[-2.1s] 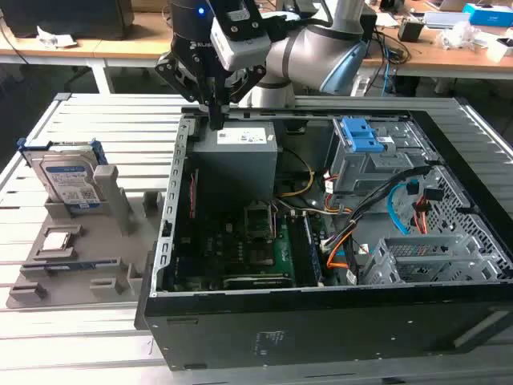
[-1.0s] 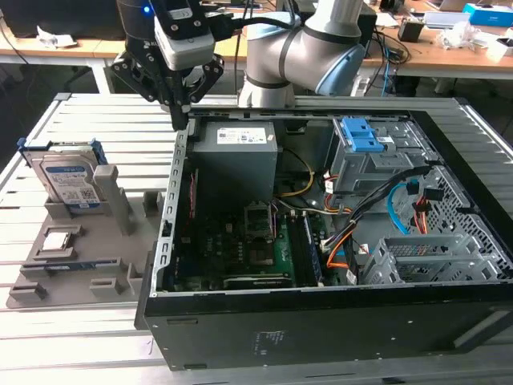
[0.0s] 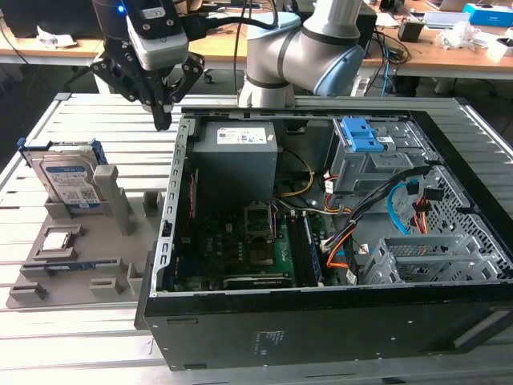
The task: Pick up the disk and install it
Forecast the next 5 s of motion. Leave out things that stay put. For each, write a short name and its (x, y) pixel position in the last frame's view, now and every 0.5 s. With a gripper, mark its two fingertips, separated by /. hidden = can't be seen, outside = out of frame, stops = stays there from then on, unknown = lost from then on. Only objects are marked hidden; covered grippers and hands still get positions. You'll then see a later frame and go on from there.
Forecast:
gripper: (160, 130)/(166, 129) (151, 130)/(157, 129) (142, 130)/(147, 129) (132, 130)/(137, 129) (121, 130)/(127, 129) (114, 130)/(120, 129) (107, 130)/(113, 129) (98, 130)/(104, 129) (89, 130)/(95, 129) (80, 130)/(86, 129) (72, 130)/(78, 129)

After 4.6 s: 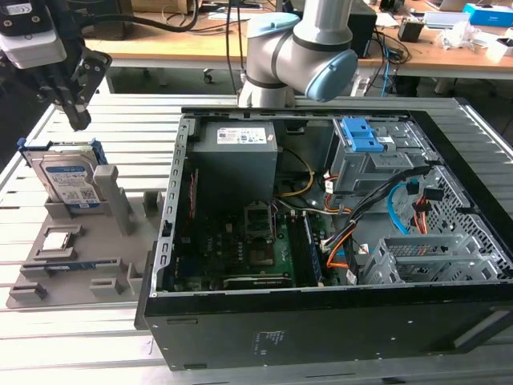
gripper: (79, 130)/(84, 129) (71, 130)/(76, 129) (63, 130)/(68, 129) (54, 130)/(60, 128) (46, 130)/(52, 128) (38, 130)/(44, 128) (28, 130)/(34, 128) outside outside outside outside

